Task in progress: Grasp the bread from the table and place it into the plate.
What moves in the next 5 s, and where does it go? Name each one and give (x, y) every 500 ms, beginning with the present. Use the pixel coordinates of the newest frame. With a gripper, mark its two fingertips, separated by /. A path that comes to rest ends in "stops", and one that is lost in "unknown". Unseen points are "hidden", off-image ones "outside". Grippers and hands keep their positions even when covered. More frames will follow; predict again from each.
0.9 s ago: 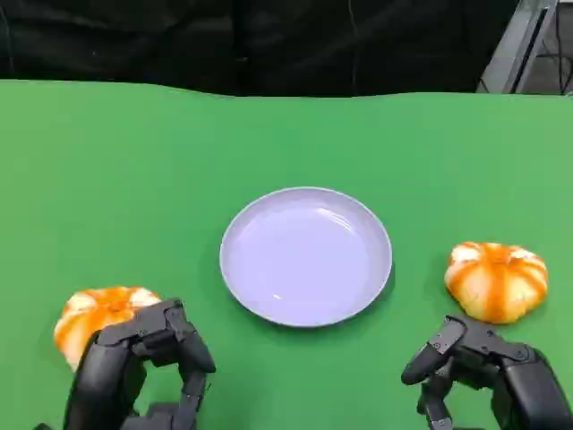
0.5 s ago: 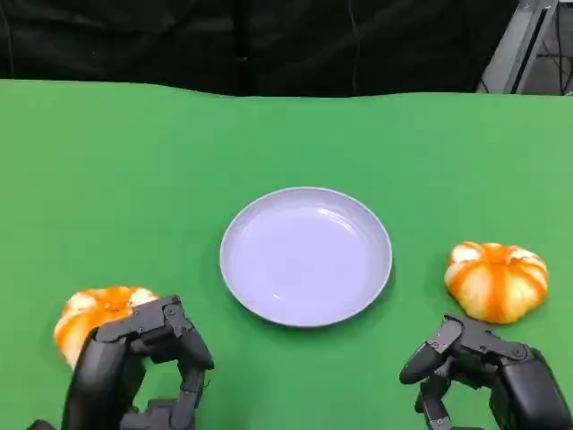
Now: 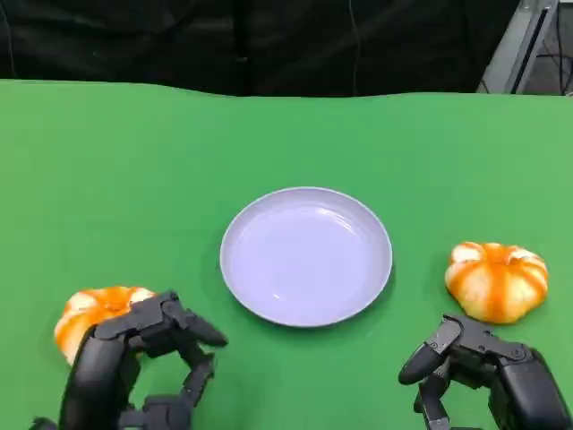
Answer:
orange-striped bread bun: (109, 329) (109, 329) (109, 329) (109, 330) (152, 292) (222, 247) (283, 218) (309, 228) (311, 255) stops
left gripper: (209, 358)/(226, 342) (185, 375)/(188, 279) (150, 368)/(153, 270) (131, 361)/(142, 286) (177, 326)/(178, 278) (242, 284)/(246, 240) (297, 257)/(307, 210) (315, 264)/(331, 203) (303, 290)/(329, 202) (265, 316)/(282, 209) (240, 336)/(246, 252)
right gripper: (425, 387)/(400, 381) (424, 389)/(399, 383) (423, 388)/(397, 381) (423, 387)/(397, 380) (421, 386)/(395, 378) (421, 385)/(395, 378) (421, 386)/(395, 380) (419, 388)/(392, 382) (418, 388)/(390, 382) stops

